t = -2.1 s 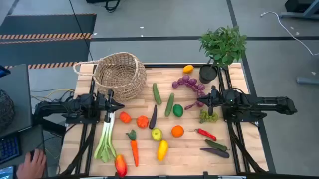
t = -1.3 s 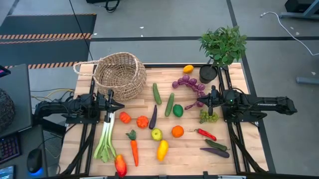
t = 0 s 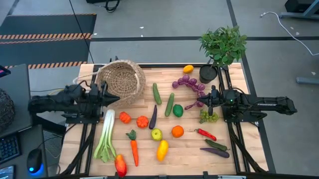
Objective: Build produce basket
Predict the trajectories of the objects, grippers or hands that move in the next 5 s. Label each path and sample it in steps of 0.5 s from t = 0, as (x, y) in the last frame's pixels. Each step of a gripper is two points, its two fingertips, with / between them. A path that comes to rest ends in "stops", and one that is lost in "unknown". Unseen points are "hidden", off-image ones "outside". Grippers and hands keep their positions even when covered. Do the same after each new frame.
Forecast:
robot's left gripper: (120, 97)/(120, 99) (139, 93)/(139, 94) (149, 89)/(149, 90) (149, 89)/(149, 90) (138, 104)/(138, 107) (117, 117)/(119, 122) (112, 116)/(116, 119) (102, 121)/(109, 124) (102, 130)/(109, 132) (104, 128)/(111, 129) (100, 127)/(110, 129)
robot's right gripper: (197, 99)/(197, 99) (197, 94)/(197, 93) (197, 90)/(197, 89) (176, 83)/(176, 83) (164, 74)/(164, 74) (161, 90)/(161, 89) (161, 89)/(160, 86) (171, 103)/(172, 98) (175, 108)/(177, 100) stops

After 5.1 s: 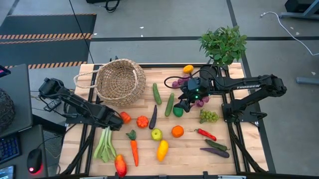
pale green leek: (106, 138) (106, 138) (108, 138) (105, 138) (106, 129) (111, 115) (116, 100) (115, 94) (110, 93) stops
red-yellow mango: (121, 166) (121, 166) (122, 166) (126, 167) stops
robot's left gripper: (101, 127)/(112, 129) (104, 129)/(114, 131) (107, 130)/(113, 131) (109, 132)/(113, 134) (106, 117)/(110, 118) (110, 96)/(115, 96) (107, 85)/(115, 84) (110, 79)/(117, 79) (107, 60)/(112, 61) (109, 56)/(112, 60) (127, 73)/(130, 80)

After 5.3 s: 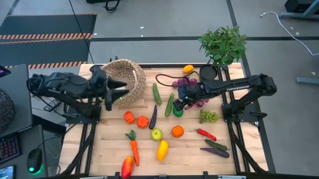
green cucumber: (169, 104) (169, 104) (169, 104) (169, 103) (169, 98) (161, 85) (147, 74) (133, 70) (128, 76) (126, 91) (126, 91)
robot's left gripper: (126, 85)/(128, 91) (115, 90)/(114, 96) (115, 90)/(114, 95) (117, 84)/(117, 88) (118, 87)/(118, 90) (118, 80)/(119, 83) (112, 74)/(113, 77) (107, 71)/(108, 74) (109, 73)/(109, 77) (110, 76)/(109, 80) (110, 76)/(109, 79)
robot's right gripper: (175, 105)/(182, 102) (169, 104)/(177, 102) (169, 102)/(177, 100) (170, 103)/(176, 100) (170, 98)/(172, 96) (156, 78)/(158, 77) (143, 69)/(145, 68) (125, 61)/(127, 59) (124, 63)/(128, 59) (141, 65)/(148, 60) (155, 89)/(162, 85)

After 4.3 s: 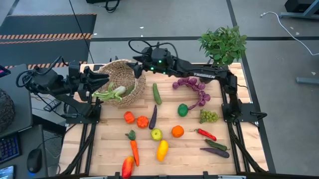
green cucumber: (157, 93) (157, 93) (157, 93) (157, 93) (157, 93) (157, 93) (157, 93) (157, 93) (156, 93) (158, 86) (151, 66)
robot's left gripper: (110, 76)/(109, 80) (110, 76)/(109, 80) (111, 75)/(111, 78) (112, 73)/(113, 76) (112, 71)/(113, 73) (111, 70)/(112, 71) (110, 68)/(112, 70) (114, 73)/(115, 75) (115, 75)/(116, 78) (110, 69)/(111, 71) (103, 62)/(105, 64)
robot's right gripper: (128, 62)/(135, 57) (153, 81)/(161, 77) (157, 95)/(164, 91) (157, 96)/(163, 92) (156, 96)/(162, 92) (156, 98)/(161, 94) (156, 97)/(162, 92) (155, 100)/(161, 97) (160, 98)/(163, 96) (162, 91)/(165, 89) (156, 72)/(158, 70)

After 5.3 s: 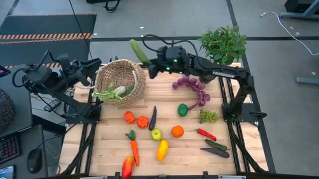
green cucumber: (141, 54) (122, 59) (122, 69) (124, 75) (126, 81) (127, 86) stops
robot's left gripper: (100, 59)/(102, 61) (103, 62)/(104, 64) (105, 65)/(105, 67) (104, 64)/(105, 67) (105, 65)/(105, 67) (112, 80)/(112, 83) (114, 91)/(112, 94) (122, 102)/(123, 105) (129, 119)/(132, 122) (119, 127)/(121, 131) (114, 121)/(114, 129)
robot's right gripper: (143, 63)/(146, 61) (125, 69)/(128, 67) (125, 67)/(129, 65) (126, 68)/(130, 65) (134, 69)/(138, 65) (147, 71)/(153, 68) (150, 93)/(157, 89) (159, 110)/(165, 104) (173, 132)/(177, 124) (182, 140)/(186, 131) (178, 137)/(185, 132)

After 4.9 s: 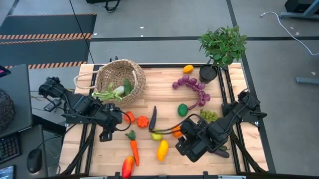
robot's left gripper: (116, 123)/(116, 130) (110, 118)/(108, 129) (112, 123)/(110, 133) (113, 124)/(111, 134) (112, 124)/(109, 134) (110, 123)/(106, 133) stops
robot's right gripper: (179, 139)/(186, 132) (168, 131)/(176, 127) (170, 133)/(177, 129) (175, 124)/(182, 120) (173, 119)/(181, 115) (173, 117)/(180, 114) (174, 121)/(181, 117) (174, 121)/(180, 116) stops

